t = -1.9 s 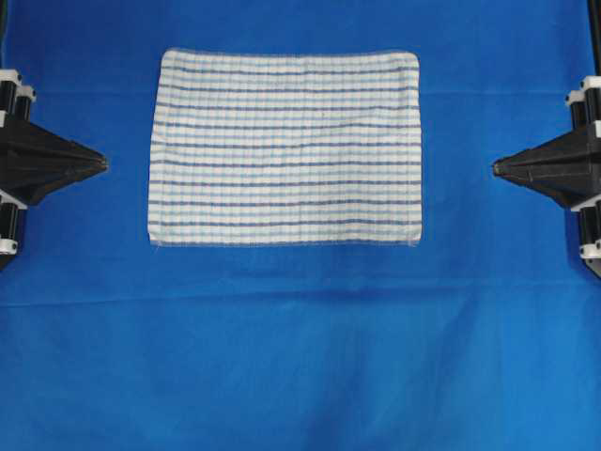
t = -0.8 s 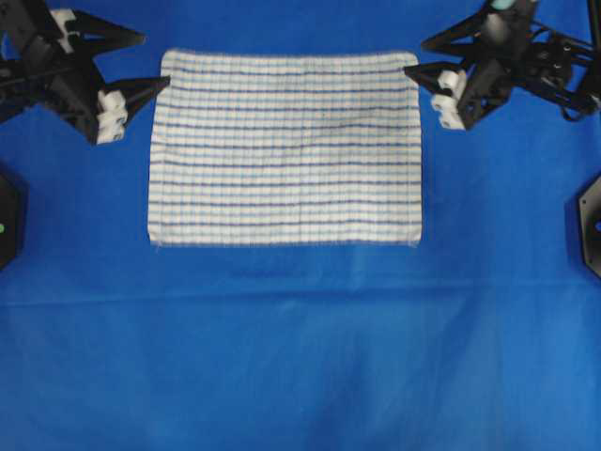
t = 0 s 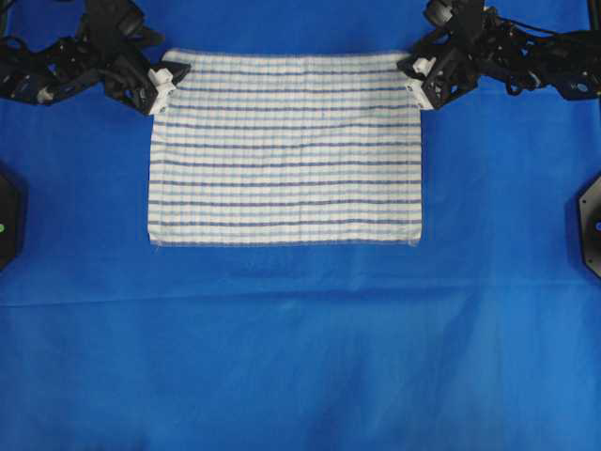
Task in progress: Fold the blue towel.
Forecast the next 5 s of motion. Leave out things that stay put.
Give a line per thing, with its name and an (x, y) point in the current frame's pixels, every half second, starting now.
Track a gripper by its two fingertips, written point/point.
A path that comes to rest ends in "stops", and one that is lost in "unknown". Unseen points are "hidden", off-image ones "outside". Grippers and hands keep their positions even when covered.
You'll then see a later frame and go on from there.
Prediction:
blue-striped white towel: (285, 148) (285, 144) (285, 139) (285, 140) (285, 172) (285, 189) stops
robot's left gripper: (163, 35)/(194, 68) (182, 50)/(184, 53) (180, 56)/(182, 59) (176, 57)/(178, 61) (176, 130)/(177, 134) (164, 189)/(165, 194) (164, 188)/(165, 201) (159, 161)/(165, 212) (152, 125)/(165, 173) (167, 129)/(183, 173) (171, 141)/(178, 157)
robot's right gripper: (396, 69)/(425, 38) (402, 61)/(413, 48) (399, 44)/(411, 31) (399, 53)/(410, 39) (401, 123)/(409, 106) (419, 185)/(425, 167) (413, 192)/(419, 174) (401, 208)/(415, 161) (406, 158)/(428, 116) (406, 162)/(429, 124) (405, 152)/(419, 128)

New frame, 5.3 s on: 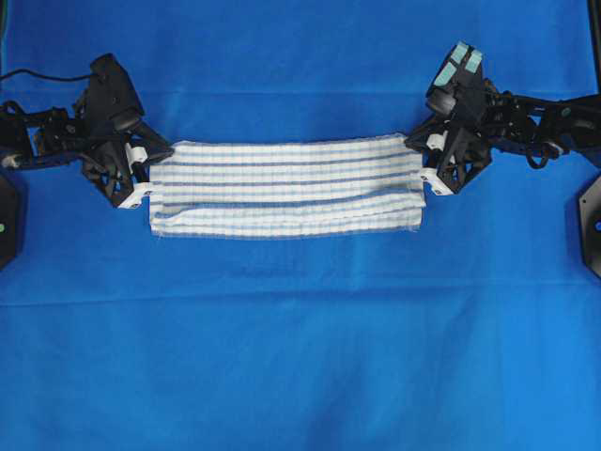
blue-striped white towel: (285, 188) (286, 181) (290, 169) (293, 156) (302, 144) (338, 136) (351, 146) (397, 162) (368, 182) (342, 185) (331, 189)
robot's left gripper: (173, 148)/(174, 151) (171, 134)/(172, 138) (141, 127)/(142, 131) (145, 142)/(146, 147) (214, 224)/(213, 229) (333, 277)/(332, 282) (371, 284)/(371, 289) (430, 304)/(429, 310) (355, 314)/(354, 319) (322, 314)/(321, 319) (319, 296)/(313, 347)
robot's right gripper: (408, 147)/(417, 133) (406, 130)/(414, 114) (427, 106)/(436, 89) (414, 99)/(423, 81) (372, 35)/(384, 19) outside outside (390, 20)/(402, 4) (346, 43)/(355, 27) (316, 43)/(326, 26) (311, 47)/(336, 3)

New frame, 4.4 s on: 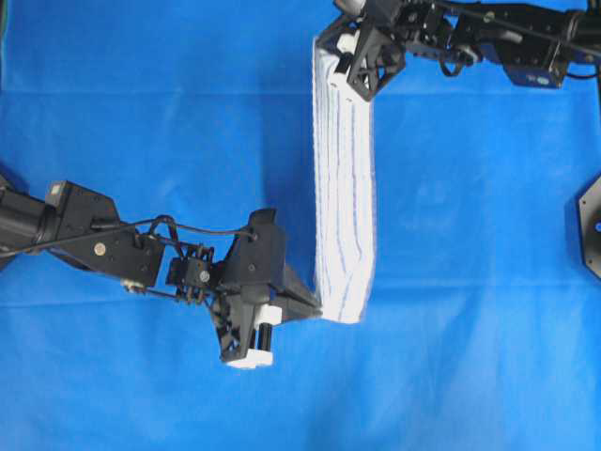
blue-striped white towel: (344, 184) (333, 188) (323, 193) (321, 194) (321, 194) (321, 194) (321, 194) (321, 194) (321, 194) (321, 194) (308, 165)
robot's left gripper: (322, 314)/(321, 319) (320, 307)/(317, 339) (271, 237)/(268, 296) (232, 190)/(230, 250) (230, 180)/(227, 242) (247, 97)/(257, 157) (279, 44)/(301, 92) (277, 45)/(299, 88) (288, 69)/(293, 79) (291, 72)/(294, 78) (287, 32)/(290, 38)
robot's right gripper: (317, 44)/(326, 27) (311, 51)/(336, 7) (342, 59)/(366, 11) (397, 140)/(412, 85) (401, 156)/(412, 100) (394, 95)/(418, 46) (362, 70)/(388, 29) (351, 81)/(377, 44) (354, 85)/(363, 72) (355, 84)/(363, 71) (353, 47)/(362, 34)

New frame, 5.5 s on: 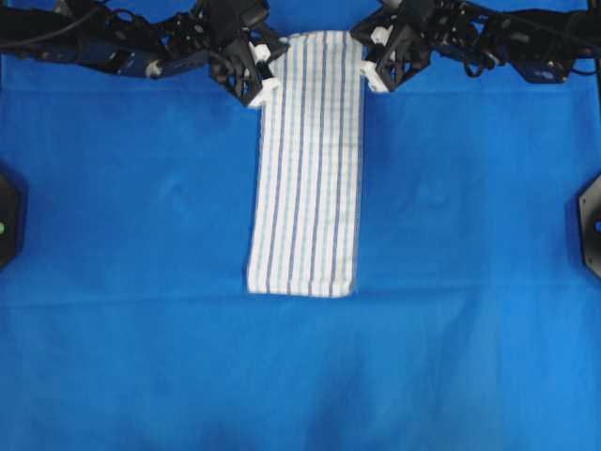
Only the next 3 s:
blue-striped white towel: (308, 166) (306, 194) (304, 216) (304, 227) (304, 229) stops
robot's left gripper: (290, 41)/(293, 47) (277, 101)/(280, 108) (268, 198)/(269, 206) (264, 257)/(263, 265) (264, 253)/(263, 268) (261, 236)/(257, 280) (204, 215)/(196, 265)
robot's right gripper: (350, 40)/(360, 27) (347, 104)/(355, 88) (343, 201)/(347, 183) (348, 254)/(350, 235) (344, 258)/(346, 240) (342, 277)/(347, 226) (401, 261)/(398, 201)

